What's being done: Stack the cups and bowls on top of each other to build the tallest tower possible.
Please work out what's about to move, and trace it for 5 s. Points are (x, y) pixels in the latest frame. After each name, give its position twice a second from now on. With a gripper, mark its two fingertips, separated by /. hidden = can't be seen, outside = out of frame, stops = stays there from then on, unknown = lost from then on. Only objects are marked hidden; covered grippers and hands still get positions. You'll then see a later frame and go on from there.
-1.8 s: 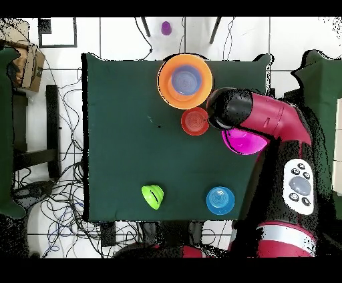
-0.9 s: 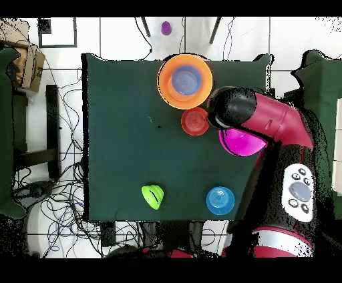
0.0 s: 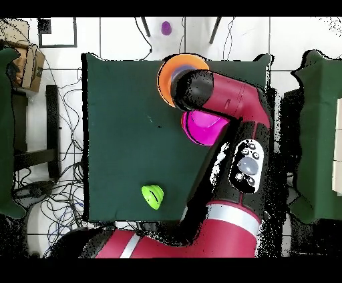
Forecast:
large magenta bowl: (208, 120) (223, 112) (231, 105) (233, 98) (234, 95) (235, 92) (237, 83) (233, 73) (221, 70) (213, 73) (211, 74)
gripper: (206, 92)/(206, 92) (219, 85)/(219, 85) (226, 78)/(226, 78) (227, 71)/(227, 71) (229, 68)/(229, 68) (226, 68)/(226, 68) (229, 55)/(229, 55) (224, 41)/(224, 41) (208, 43)/(208, 43) (203, 47)/(203, 47) (200, 49)/(200, 49)

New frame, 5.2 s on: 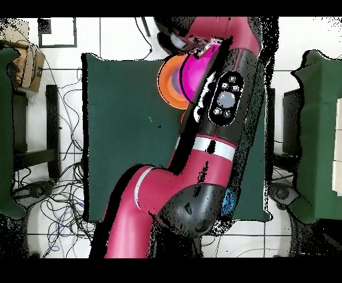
large magenta bowl: (209, 74) (211, 75) (212, 76) (211, 76) (206, 78) (198, 80) (192, 80) stops
gripper: (201, 50)/(201, 50) (203, 51)/(203, 51) (206, 54)/(206, 54) (205, 56)/(205, 56) (201, 56)/(201, 56) (194, 54)/(194, 54) (185, 47)/(192, 56) (190, 43)/(196, 54) (201, 42)/(208, 53) (226, 51)/(232, 62) (253, 71)/(261, 82)

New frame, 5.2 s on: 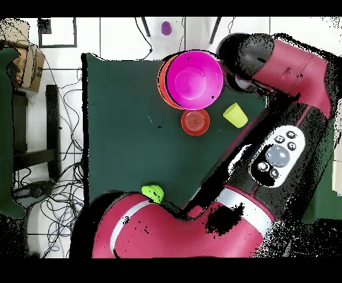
gripper: (262, 76)/(270, 86) (269, 80)/(279, 90) (264, 80)/(273, 89) (255, 79)/(264, 88) (249, 70)/(258, 79) (245, 55)/(254, 64) (242, 51)/(251, 59) (239, 54)/(248, 63) (237, 55)/(246, 64) (233, 57)/(242, 65) (220, 58)/(229, 65)

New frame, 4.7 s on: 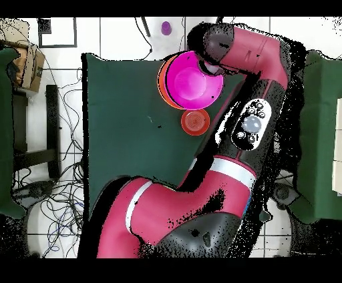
gripper: (227, 58)/(236, 66) (216, 57)/(225, 65) (216, 50)/(227, 56) (231, 43)/(244, 48) (234, 48)/(246, 53) (232, 52)/(244, 56) (233, 52)/(245, 57) (235, 55)/(246, 60) (239, 72)/(250, 78) (244, 81)/(254, 87) (245, 80)/(256, 86)

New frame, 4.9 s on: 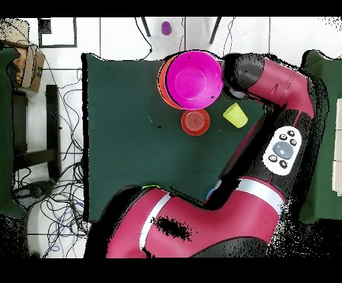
gripper: (245, 80)/(256, 86) (245, 80)/(255, 86) (238, 80)/(248, 86) (233, 80)/(244, 85) (231, 86)/(241, 90) (231, 86)/(241, 90) (234, 92)/(244, 96) (262, 104)/(272, 112) (276, 108)/(286, 117) (263, 106)/(273, 113) (254, 107)/(265, 114)

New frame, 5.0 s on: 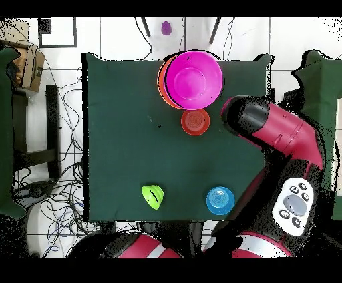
gripper: (255, 107)/(265, 114) (250, 108)/(260, 115) (248, 107)/(258, 113) (252, 108)/(263, 114) (254, 111)/(265, 118) (259, 113)/(269, 120) (284, 135)/(294, 143) (301, 162)/(313, 168) (295, 164)/(306, 171) (276, 145)/(287, 151) (281, 114)/(293, 118)

